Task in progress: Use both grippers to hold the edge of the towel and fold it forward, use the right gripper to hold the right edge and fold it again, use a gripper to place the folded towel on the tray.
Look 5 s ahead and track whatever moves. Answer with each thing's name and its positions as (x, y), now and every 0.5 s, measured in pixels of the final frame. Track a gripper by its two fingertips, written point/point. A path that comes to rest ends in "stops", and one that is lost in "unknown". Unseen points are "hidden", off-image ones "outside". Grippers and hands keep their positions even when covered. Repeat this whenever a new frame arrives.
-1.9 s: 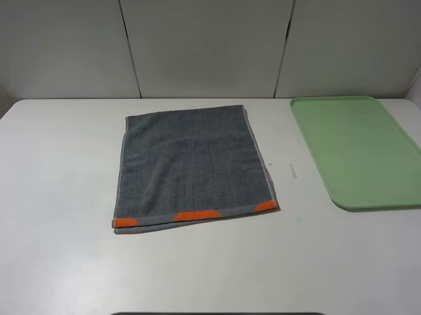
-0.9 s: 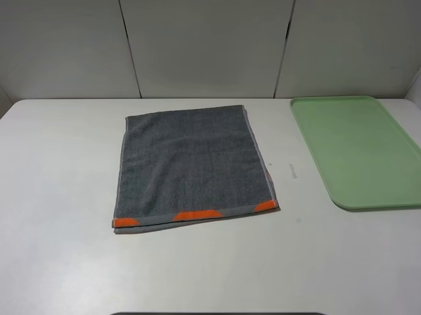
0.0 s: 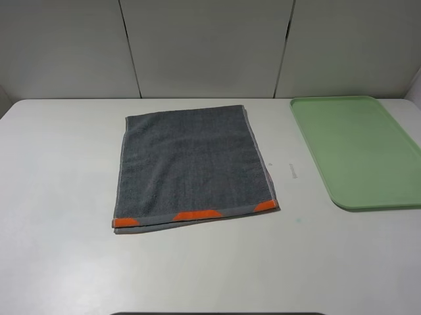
left gripper: outside outside outside outside outside (27, 255)/(32, 197) (51, 247)/(55, 192) (75, 239)/(79, 188) (92, 246)/(95, 199) (106, 249)/(109, 207) (112, 255)/(116, 214)
right gripper: outside outside outside outside outside (276, 205)/(289, 150) (269, 215)/(276, 164) (261, 225)/(262, 179) (264, 239)/(259, 196) (264, 243)/(257, 201) (263, 243)/(257, 201)

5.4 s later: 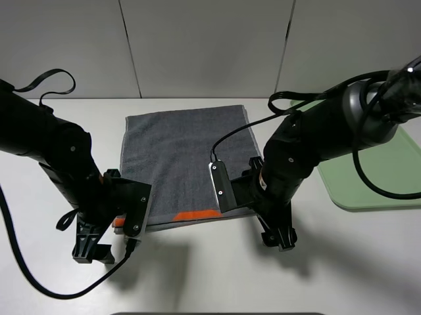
left gripper: (114, 261)/(121, 220) (114, 260)/(121, 220) (114, 260)/(121, 220) (114, 259)/(122, 220) (115, 259)/(122, 220) (115, 259)/(122, 219) (115, 259)/(122, 219) (118, 251)/(122, 223) (121, 243)/(123, 227) (122, 239)/(123, 229) (123, 236)/(124, 230)
right gripper: (263, 243)/(257, 201) (262, 241)/(256, 203) (260, 239)/(255, 204) (259, 237)/(255, 206) (259, 237)/(255, 204) (259, 236)/(255, 202) (259, 236)/(255, 200) (256, 231)/(253, 205) (253, 224)/(252, 210) (251, 221)/(251, 211) (250, 217)/(249, 212)

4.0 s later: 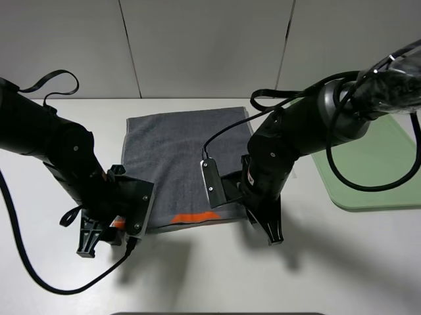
gray towel with orange pattern: (192, 169) (191, 171) (189, 172) (188, 175) (184, 184) (176, 197) (169, 202) (165, 198) (161, 198) (160, 200) (159, 196)
left gripper: (121, 242)/(123, 228) (122, 239)/(124, 229) (123, 236)/(124, 230) (120, 237)/(120, 233) (103, 243)/(103, 240) (76, 251)/(77, 248) (60, 253)/(61, 249) (58, 246)/(59, 242) (59, 212)/(59, 208) (66, 208)/(67, 204) (69, 198)/(69, 194)
right gripper: (253, 224)/(252, 211) (251, 220)/(251, 211) (250, 217)/(249, 212) (252, 217)/(252, 214) (255, 223)/(255, 219) (255, 231)/(255, 227) (257, 227)/(257, 223) (253, 201)/(253, 197) (239, 177)/(239, 173) (228, 168)/(229, 164) (222, 161)/(223, 158)

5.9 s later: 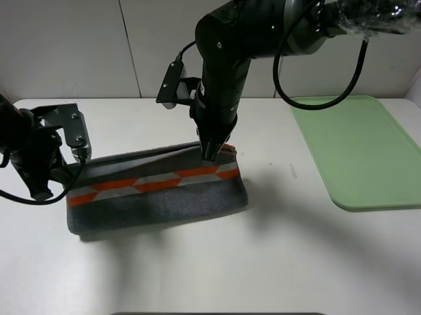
gray towel with orange pattern: (157, 189) (162, 182) (164, 179) (169, 182) stops
left gripper: (73, 180)/(74, 176) (83, 173)/(84, 169) (86, 168)/(87, 165) (87, 178)/(83, 152) (91, 182)/(82, 150) (85, 167)/(71, 132) (72, 153)/(55, 116) (36, 146)/(19, 109) (17, 142)/(0, 105) outside outside
right gripper: (211, 149)/(212, 146) (213, 139)/(214, 136) (214, 136)/(215, 133) (216, 143)/(229, 134) (218, 142)/(231, 134) (223, 146)/(243, 126) (226, 149)/(254, 122) (225, 154)/(257, 125) (222, 158)/(256, 129) (218, 160)/(251, 133) (214, 160)/(250, 134)

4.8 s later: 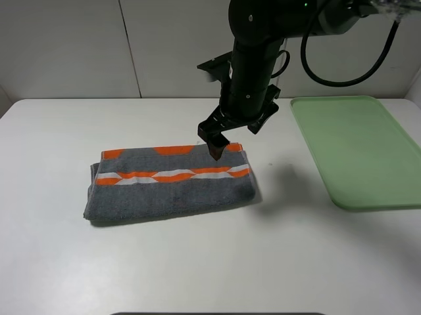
gray towel with orange pattern: (169, 182) (169, 182) (169, 182) (169, 182) (169, 182) (169, 182) (169, 182) (174, 181) (183, 180) (202, 177) (231, 165)
right gripper: (216, 161)/(251, 133) (212, 159)/(250, 136) (208, 158)/(249, 138) (211, 161)/(253, 144) (222, 170)/(261, 155) (225, 178)/(262, 163) (225, 178)/(260, 164) (230, 175)/(247, 168) (240, 172)/(245, 169) (258, 161)/(263, 158) (279, 133)/(284, 129)

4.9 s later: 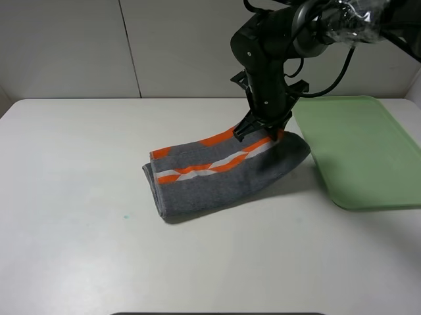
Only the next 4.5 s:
gray towel with orange pattern: (223, 170) (249, 154) (246, 158) (234, 164) (224, 168) stops
right gripper: (274, 140)/(279, 137) (289, 117)/(294, 114) (278, 126)/(283, 123) (249, 142)/(253, 139) (218, 155)/(223, 152) (209, 158)/(215, 155) (180, 165)/(225, 147) (202, 161)/(238, 136) (224, 156)/(258, 135) (234, 162)/(265, 142)

